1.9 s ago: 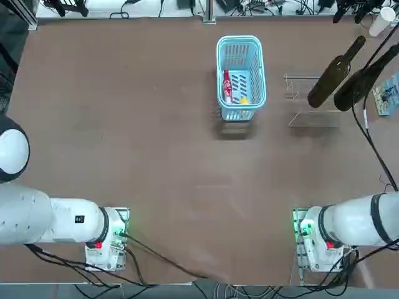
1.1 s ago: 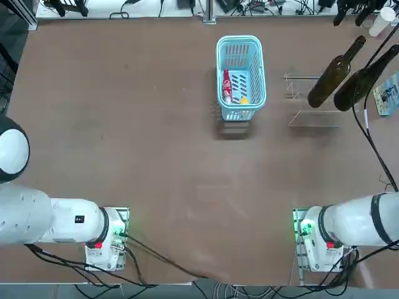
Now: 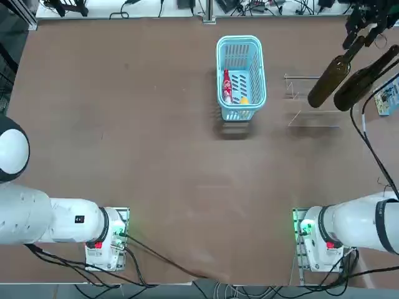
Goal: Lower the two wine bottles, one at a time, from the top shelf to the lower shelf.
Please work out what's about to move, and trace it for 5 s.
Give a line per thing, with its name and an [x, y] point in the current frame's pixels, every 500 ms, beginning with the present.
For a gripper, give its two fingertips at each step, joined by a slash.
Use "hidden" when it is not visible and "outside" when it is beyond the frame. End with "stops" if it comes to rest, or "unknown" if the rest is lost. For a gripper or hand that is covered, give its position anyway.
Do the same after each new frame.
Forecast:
brown straight-sided wine bottle: [334, 75] [334, 75] [334, 75] [334, 75] [334, 71] [334, 54] [328, 42] [321, 44] [315, 49] [313, 53] [312, 55]
right gripper: [345, 48]/[367, 45] [345, 52]/[364, 49] [346, 53]/[362, 50] [346, 53]/[361, 51] [347, 49]/[360, 47] [348, 30]/[361, 26] [339, 18]/[350, 14] [329, 19]/[339, 17] [324, 25]/[334, 23] [322, 30]/[332, 28] [322, 32]/[333, 29]

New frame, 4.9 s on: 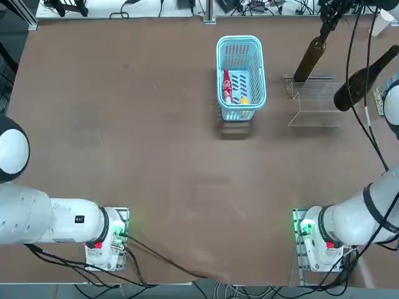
right gripper: [322, 32]/[332, 31] [322, 31]/[336, 26] [323, 29]/[341, 22] [343, 23]/[363, 17] [369, 31]/[389, 23] [380, 44]/[398, 37] [380, 52]/[398, 47] [379, 58]/[397, 55] [378, 59]/[396, 57] stops

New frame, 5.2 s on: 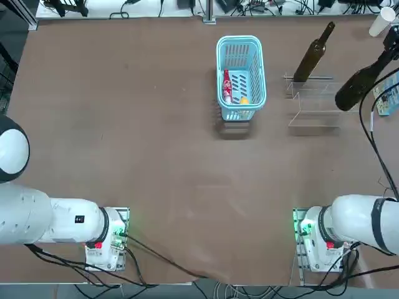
dark green tapered wine bottle: [363, 81] [362, 65] [353, 52] [348, 54] [344, 55] [339, 57] stops
right gripper: [380, 59]/[393, 59] [380, 40]/[392, 39] [369, 27]/[381, 25] [363, 30]/[375, 27] [357, 32]/[369, 30] [352, 34]/[363, 32] [350, 36]/[362, 35] [350, 37]/[362, 35] [353, 31]/[371, 22] [359, 16]/[378, 7] [353, 8]/[374, 5]

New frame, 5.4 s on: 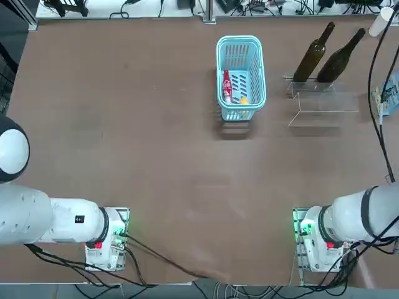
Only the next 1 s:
right gripper: [349, 2]/[370, 2] [332, 14]/[353, 10] [332, 17]/[353, 13]

